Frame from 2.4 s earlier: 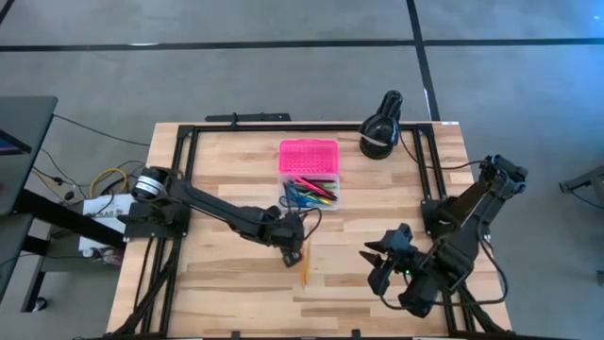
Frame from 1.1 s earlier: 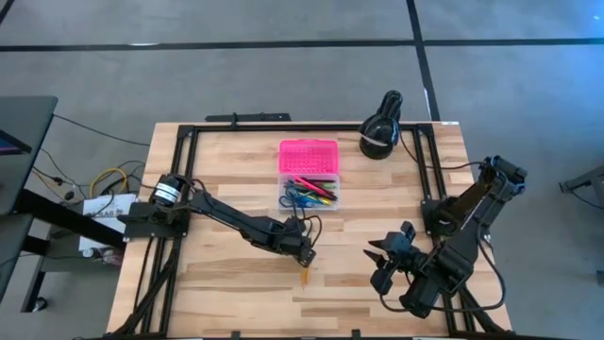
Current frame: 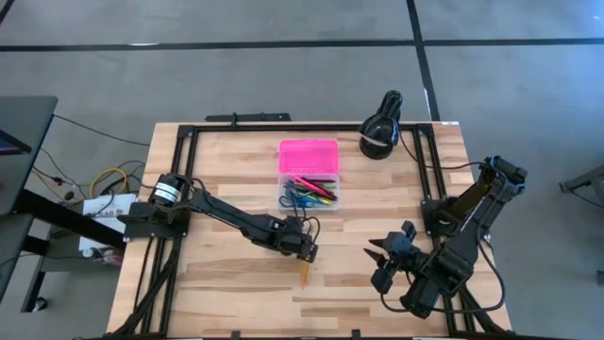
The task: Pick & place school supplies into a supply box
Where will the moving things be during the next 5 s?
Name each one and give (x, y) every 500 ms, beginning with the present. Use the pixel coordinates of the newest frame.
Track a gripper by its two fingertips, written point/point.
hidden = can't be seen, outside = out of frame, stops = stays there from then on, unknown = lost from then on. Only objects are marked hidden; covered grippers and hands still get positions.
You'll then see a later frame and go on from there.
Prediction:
orange pencil: (307, 263) (307, 263) (307, 263) (305, 263) (298, 260) (287, 257) stops
robot's left gripper: (291, 250)/(302, 254) (289, 252)/(300, 255) (294, 252)/(305, 257) (289, 253)/(300, 258) (283, 250)/(294, 256) (285, 252)/(295, 257) (273, 248)/(281, 258) (277, 246)/(283, 257) (279, 247)/(285, 258) (283, 251)/(286, 257) (281, 254)/(281, 255)
robot's right gripper: (365, 249)/(369, 242) (365, 249)/(369, 242) (365, 249)/(369, 242) (365, 249)/(369, 242) (365, 249)/(369, 242) (365, 249)/(369, 242) (365, 249)/(369, 242) (362, 250)/(367, 243) (353, 250)/(357, 243) (345, 245)/(349, 238) (344, 244)/(348, 238)

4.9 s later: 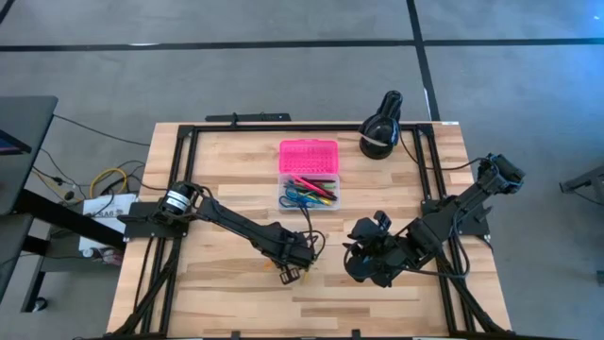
orange pencil: (288, 257) (287, 253) (286, 248) (280, 238) (273, 227) (267, 217) (267, 217) (267, 217) (267, 217) (266, 223) (265, 228)
robot's left gripper: (282, 255)/(282, 255) (278, 257)/(278, 257) (276, 252)/(276, 252) (267, 221)/(267, 221) (271, 200)/(271, 205) (264, 208)/(263, 217) (273, 212)/(273, 221) (264, 211)/(265, 220) (263, 219)/(263, 225) (259, 225)/(260, 229) (258, 232)/(258, 233)
robot's right gripper: (344, 244)/(348, 237) (346, 249)/(350, 242) (349, 253)/(353, 246) (350, 254)/(354, 247) (347, 260)/(351, 252) (342, 271)/(346, 264) (341, 267)/(345, 261) (338, 264)/(343, 257) stops

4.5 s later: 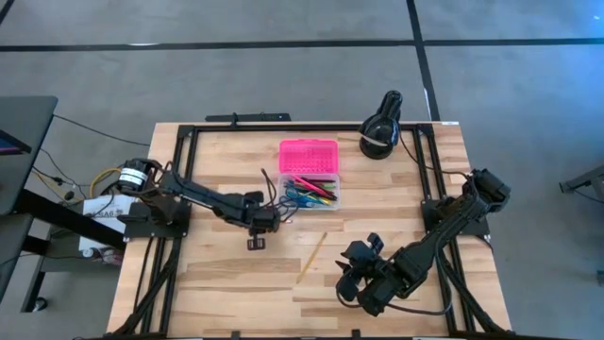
orange pencil: (266, 223) (265, 228) (266, 233) hidden hidden hidden (306, 186) (309, 192) stops
robot's left gripper: (259, 225)/(260, 229) (258, 232)/(258, 233) (264, 234)/(264, 235) (279, 233)/(279, 233) (294, 190)/(294, 190) (303, 186)/(303, 187) (303, 187)/(303, 189) (306, 189)/(309, 198) (299, 189)/(302, 200) (274, 227)/(278, 239) (250, 261)/(254, 272)
robot's right gripper: (337, 261)/(341, 255) (337, 262)/(341, 255) (337, 263)/(341, 257) (337, 264)/(341, 258) (336, 266)/(340, 259) (331, 265)/(336, 258) (329, 269)/(334, 262) (328, 265)/(332, 258) (316, 257)/(318, 249) (317, 257)/(316, 249) (321, 264)/(318, 257)

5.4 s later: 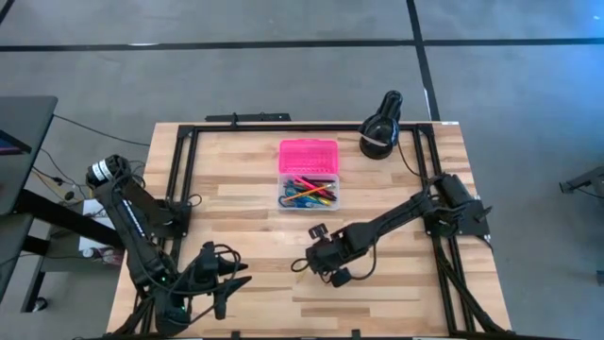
robot's right gripper: (321, 263)/(318, 256) (317, 254)/(313, 248) (321, 252)/(317, 247) (321, 250)/(317, 244) (322, 251)/(318, 246) (327, 252)/(325, 248) (330, 257)/(329, 253) (329, 258)/(330, 255) (324, 257)/(324, 253) (321, 257)/(321, 252) (327, 258)/(328, 254)

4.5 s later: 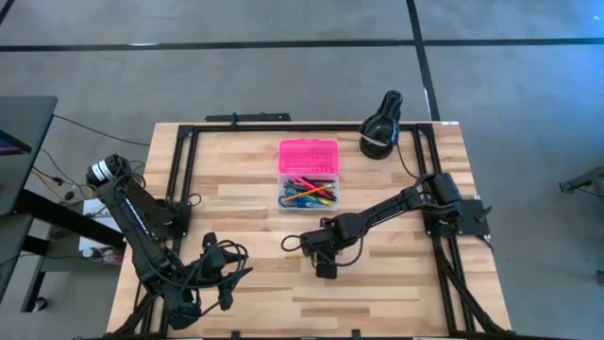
robot's right gripper: (322, 257)/(322, 252) (327, 258)/(328, 254) (329, 258)/(329, 257) (337, 262)/(337, 262) (337, 262)/(337, 262) (326, 258)/(326, 258) (317, 229)/(317, 229) (318, 192)/(318, 192) (319, 192)/(319, 190) (312, 187)/(314, 181) (310, 167)/(314, 165)

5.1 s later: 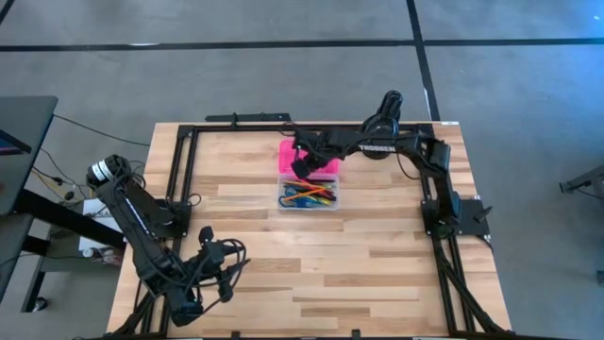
orange pencil: (308, 193) (309, 194) (311, 195) (310, 196) (310, 198) (312, 219) (315, 240) (319, 258) (321, 263) stops
yellow pencil: (308, 185) (309, 186) (310, 188) (310, 192) (310, 195) (312, 217) (314, 238) (318, 256) (320, 262) stops
clear supply box with pink lid: (309, 175) (309, 175) (309, 176) (308, 177) (308, 181) (306, 202) (304, 223) (307, 243) (308, 249) stops
robot's left gripper: (246, 249)/(250, 260) (249, 240)/(254, 250) (248, 243)/(253, 253) (248, 241)/(252, 252) (248, 241)/(252, 251) (248, 242)/(253, 252) (247, 242)/(252, 252) (247, 241)/(252, 252) (248, 240)/(253, 250) (251, 229)/(256, 240) (254, 219)/(259, 229)
robot's right gripper: (311, 165)/(314, 163) (300, 170)/(302, 169) (301, 171)/(306, 169) (306, 170)/(311, 168) (305, 178)/(309, 176) (303, 193)/(307, 190) (300, 217)/(304, 213) (304, 245)/(306, 239) (294, 241)/(297, 236) (323, 260)/(327, 255) (349, 300)/(354, 296)

